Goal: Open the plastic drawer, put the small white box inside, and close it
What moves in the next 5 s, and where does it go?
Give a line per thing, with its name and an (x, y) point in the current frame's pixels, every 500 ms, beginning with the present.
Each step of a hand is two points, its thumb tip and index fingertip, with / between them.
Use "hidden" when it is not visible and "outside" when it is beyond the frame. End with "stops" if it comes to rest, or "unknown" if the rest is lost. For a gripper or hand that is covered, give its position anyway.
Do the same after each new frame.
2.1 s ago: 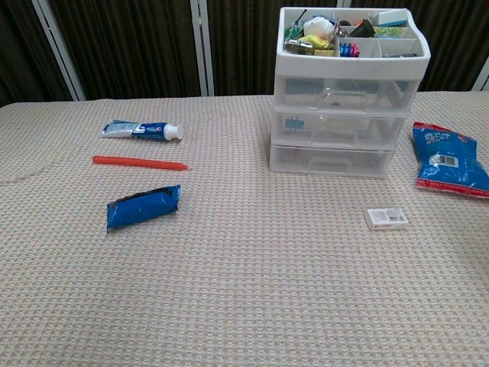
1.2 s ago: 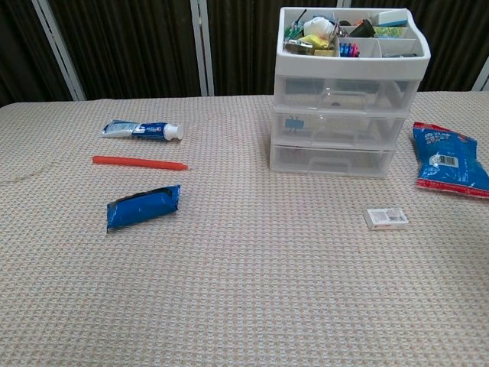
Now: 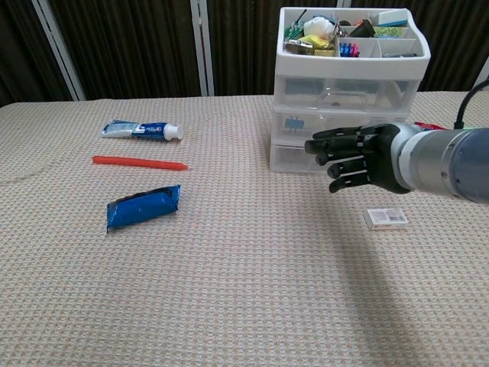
clear plastic drawer with blue clip: (337, 128) (337, 128) (337, 128) (337, 128) (336, 128) (333, 128) (329, 134) (327, 143) (323, 150) stops
white plastic drawer cabinet: (344, 93) (344, 93) (344, 93) (344, 93) (343, 93) (339, 93) (335, 95) (332, 97) (328, 99) stops
five-fingered robot hand: (306, 146)/(314, 136) (304, 144)/(316, 139) (307, 139)/(319, 135) (303, 135)/(314, 131) (312, 130)/(322, 125) (307, 128)/(318, 124) (305, 137)/(315, 132) (305, 152)/(315, 147) (304, 163)/(315, 159) (324, 157)/(333, 149) (370, 156)/(366, 132)

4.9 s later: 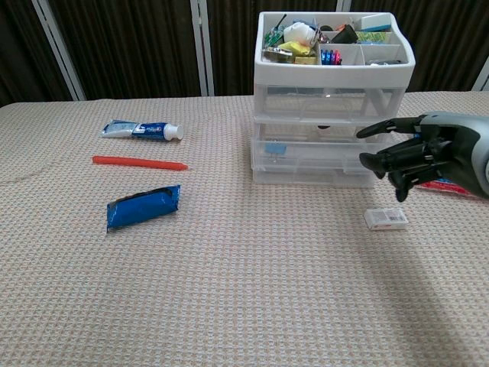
clear plastic drawer with blue clip: (323, 150) (324, 151) (327, 154) (332, 159) stops
five-fingered robot hand: (361, 157)/(358, 135) (387, 159)/(382, 135) (386, 169)/(381, 156) (397, 178)/(390, 165) (400, 174)/(392, 159) (407, 150)/(404, 106) (436, 180)/(434, 133) (425, 218)/(420, 175) (413, 235)/(411, 196) (393, 236)/(396, 200) (384, 233)/(388, 201)

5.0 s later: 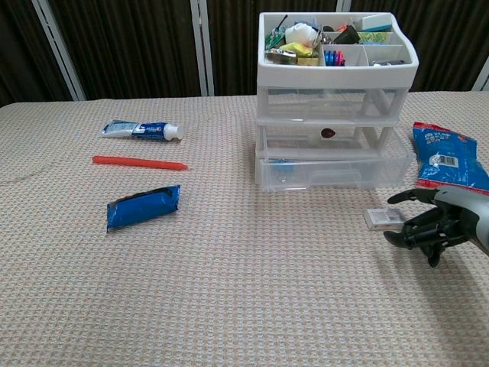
small white box: (386, 219) (385, 222) (393, 229) (397, 236) (399, 238) (399, 238) (398, 237) (394, 237) (388, 239) (382, 234) (408, 228)
five-fingered robot hand: (384, 233)/(388, 201) (379, 236)/(380, 209) (386, 239)/(386, 218) (390, 239)/(389, 225) (396, 239)/(395, 217) (405, 243)/(401, 212) (408, 248)/(403, 211) (403, 254)/(397, 216) (397, 248)/(394, 223) (395, 238)/(394, 219) (415, 224)/(411, 206)

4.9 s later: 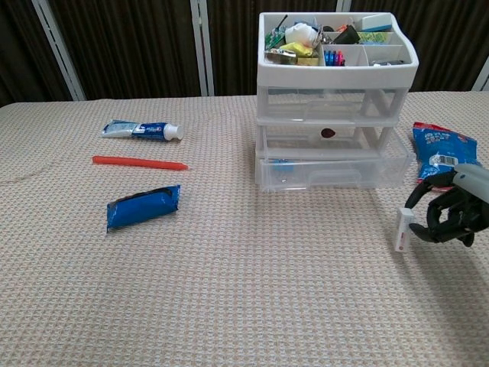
small white box: (403, 229) (424, 223) (432, 193) (425, 147) (393, 114) (372, 125) (345, 163) stops
five-fingered robot hand: (410, 226)/(407, 208) (432, 218)/(428, 200) (441, 187)/(437, 170) (435, 140)/(432, 123) (401, 105)/(400, 89) (380, 107)/(385, 84) (389, 119)/(394, 84) (443, 141)/(421, 69) (468, 185)/(412, 107) (446, 222)/(372, 160) (426, 244)/(352, 191)

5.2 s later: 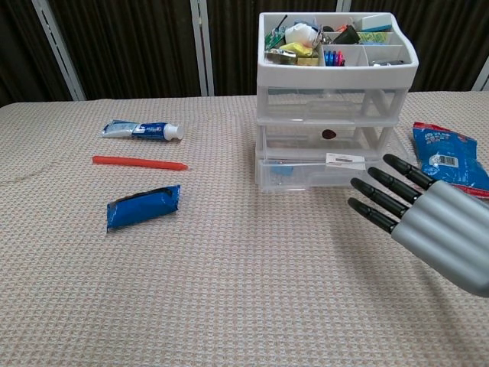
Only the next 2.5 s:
small white box: (345, 163) (345, 163) (343, 156) (340, 145) (339, 135) (341, 135)
clear plastic drawer with blue clip: (333, 161) (333, 161) (331, 156) (328, 145) (329, 136) (330, 137)
five-fingered robot hand: (423, 252)/(349, 201) (410, 256)/(339, 204) (392, 239)/(328, 190) (385, 219)/(329, 174) (389, 203)/(340, 160) (390, 203)/(342, 160)

